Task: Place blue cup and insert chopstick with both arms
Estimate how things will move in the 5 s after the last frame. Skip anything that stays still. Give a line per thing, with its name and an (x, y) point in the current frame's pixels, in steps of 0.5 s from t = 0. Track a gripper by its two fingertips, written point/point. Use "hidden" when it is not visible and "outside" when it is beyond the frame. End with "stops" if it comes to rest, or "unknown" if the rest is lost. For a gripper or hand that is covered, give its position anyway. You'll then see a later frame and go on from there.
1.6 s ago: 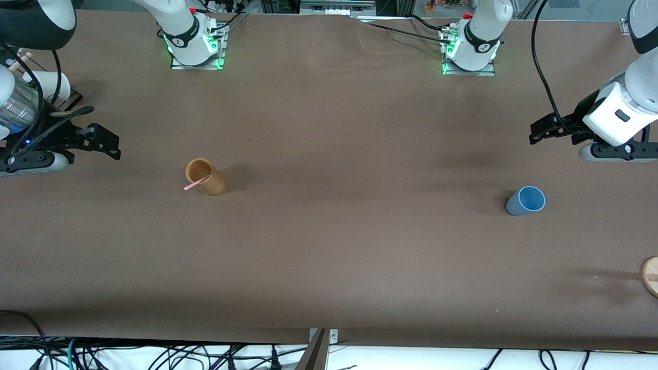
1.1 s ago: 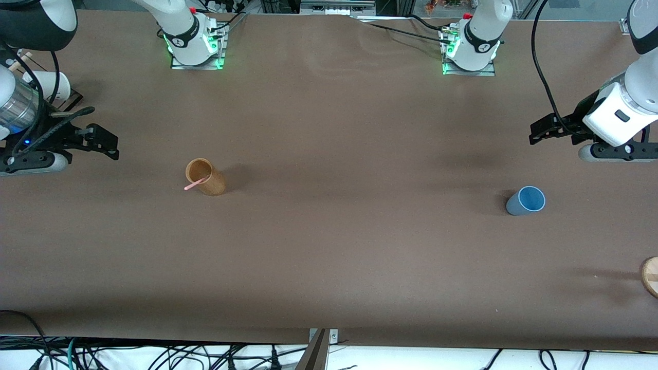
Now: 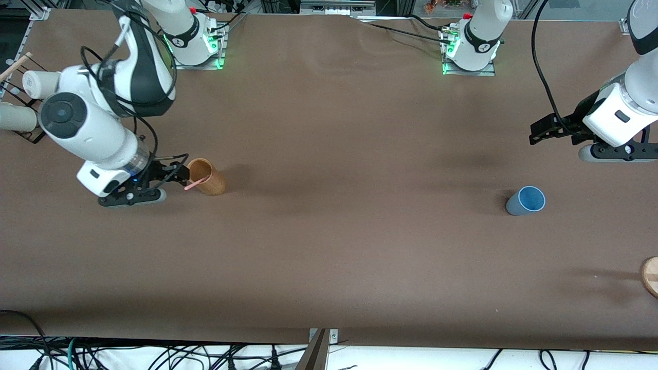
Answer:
blue cup: (525, 200) (525, 200) (525, 200) (525, 200) (525, 200) (525, 200) (525, 200) (525, 200) (525, 200) (528, 205) (494, 209)
pink chopstick: (199, 182) hidden hidden hidden hidden hidden (161, 151) (156, 152) stops
robot's left gripper: (532, 140)/(571, 141) (541, 147)/(579, 145) (536, 169)/(572, 166) (512, 202)/(546, 201) (515, 210)/(547, 211) (502, 207)/(531, 208) (503, 204)/(533, 206) (500, 200)/(528, 202) (508, 201)/(520, 202) (515, 203)/(517, 203) (491, 209)/(493, 209)
robot's right gripper: (149, 187)/(183, 183) (175, 185)/(206, 182) (179, 188)/(207, 185) (187, 188)/(201, 186) (192, 188)/(195, 187) (172, 175)/(176, 174) (148, 158)/(152, 158) stops

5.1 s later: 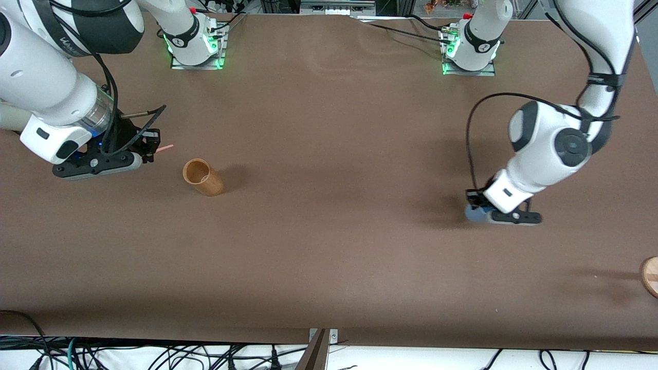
blue cup: (481, 210) hidden hidden hidden hidden (347, 187) stops
pink chopstick: (155, 151) (156, 151) (156, 152) (156, 152) (158, 152) (175, 159) (228, 174) (290, 192) (321, 198) (337, 197) (340, 190)
robot's left gripper: (471, 206)/(473, 206) (385, 189)/(387, 189) (343, 186)/(344, 186) (337, 187)/(339, 187) (330, 189)/(348, 189) (330, 183)/(360, 181) (412, 191)/(448, 188) (537, 172)/(577, 174) (558, 141)/(601, 143) (554, 136)/(595, 138) (551, 136)/(591, 138)
robot's right gripper: (146, 160)/(150, 159) (147, 160)/(151, 159) (148, 161)/(152, 160) (149, 161)/(152, 160) (149, 161)/(153, 161) (163, 166)/(167, 165) (218, 181)/(222, 181) (283, 197)/(286, 197) (315, 208)/(318, 208) (329, 202)/(332, 203) (328, 200)/(331, 201)

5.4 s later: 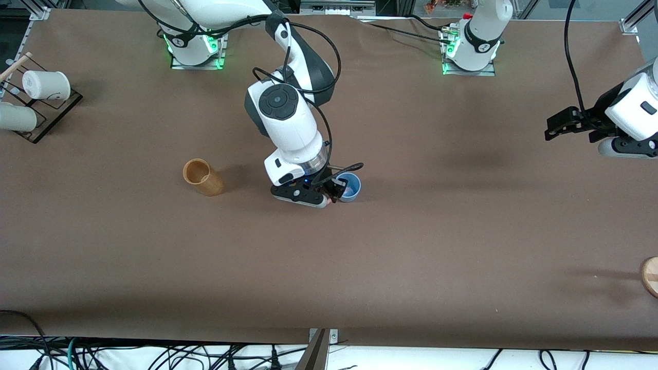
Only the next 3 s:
pink chopstick: (340, 186) (350, 179) (358, 174) stops
robot's right gripper: (324, 198)/(334, 200) (290, 189)/(323, 196) (196, 180)/(237, 179) (123, 164)/(162, 159) (112, 140)/(152, 134) (105, 139)/(144, 134) (95, 140)/(134, 135)

